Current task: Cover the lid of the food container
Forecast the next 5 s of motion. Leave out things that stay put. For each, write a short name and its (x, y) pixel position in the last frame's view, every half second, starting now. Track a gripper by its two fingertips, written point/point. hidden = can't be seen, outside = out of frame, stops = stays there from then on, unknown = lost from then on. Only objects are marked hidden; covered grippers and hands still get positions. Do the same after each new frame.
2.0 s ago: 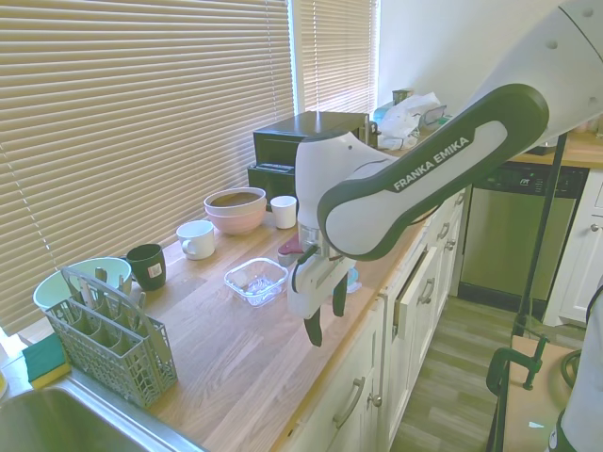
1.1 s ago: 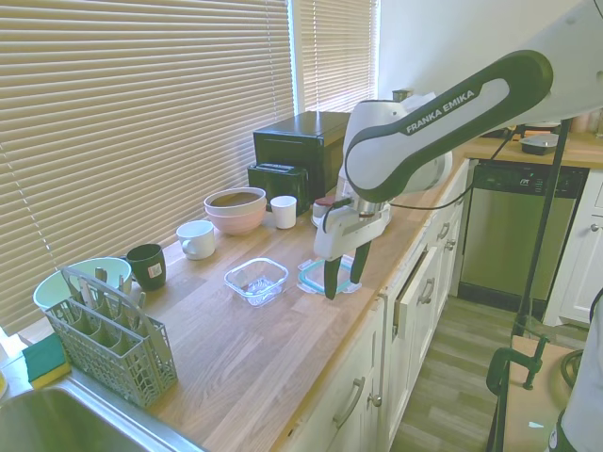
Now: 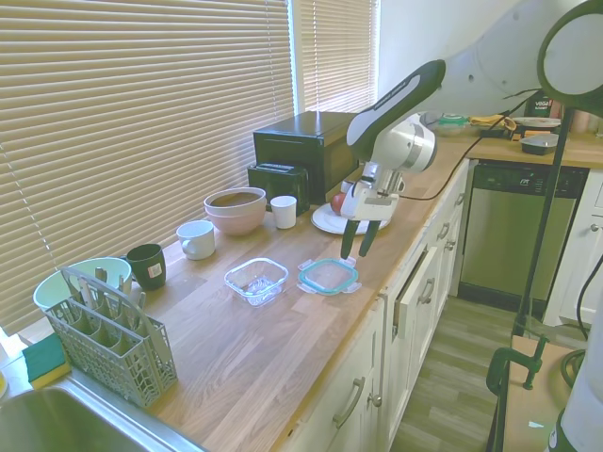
clear lid with teal rim: (328, 276) (328, 276) (328, 276) (328, 276) (327, 276) (326, 278) (326, 277) (329, 271) (332, 266) (329, 256) (321, 242)
gripper: (363, 256)/(347, 258) (361, 260)/(345, 260) (351, 262)/(335, 261) (347, 264)/(331, 263) (347, 265)/(331, 263) (349, 267)/(334, 265) (348, 269)/(341, 268) (345, 269)/(344, 269) (345, 257)/(345, 257) (343, 226)/(343, 226) (330, 211)/(330, 211)

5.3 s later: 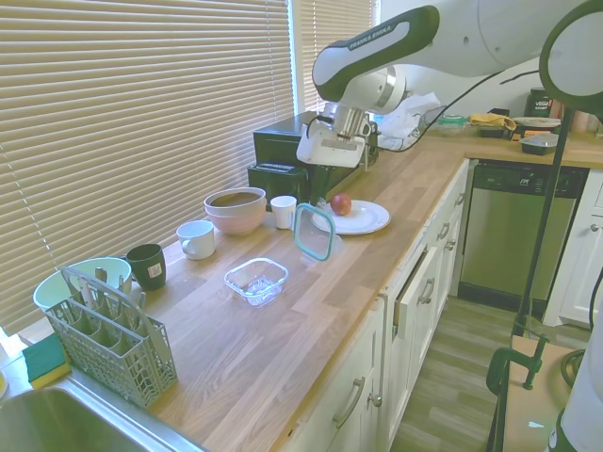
clear lid with teal rim: (315, 233) (291, 231) (285, 236) (276, 242) (266, 245) (259, 251) (257, 259) (258, 263) stops
gripper: (315, 203)/(315, 203) (293, 201)/(293, 201) (286, 205)/(286, 205) (275, 212)/(275, 212) (258, 220)/(258, 220) (242, 232)/(242, 232) (230, 253)/(230, 253) (232, 275)/(232, 275) (232, 277)/(232, 277) (236, 274)/(236, 274) (237, 270)/(233, 272)

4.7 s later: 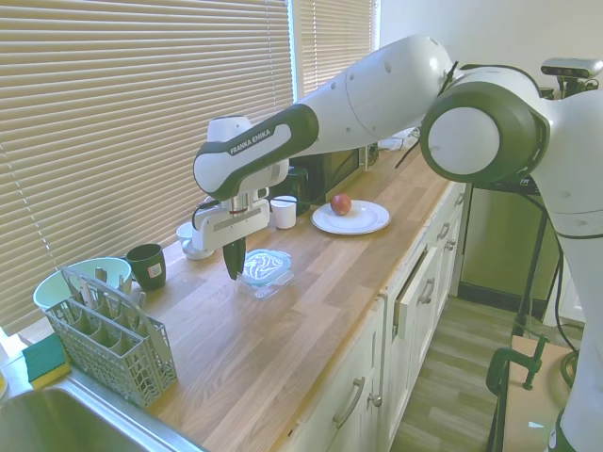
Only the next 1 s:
gripper: (237, 273)/(237, 273) (239, 262)/(232, 266) (284, 243)/(269, 252)

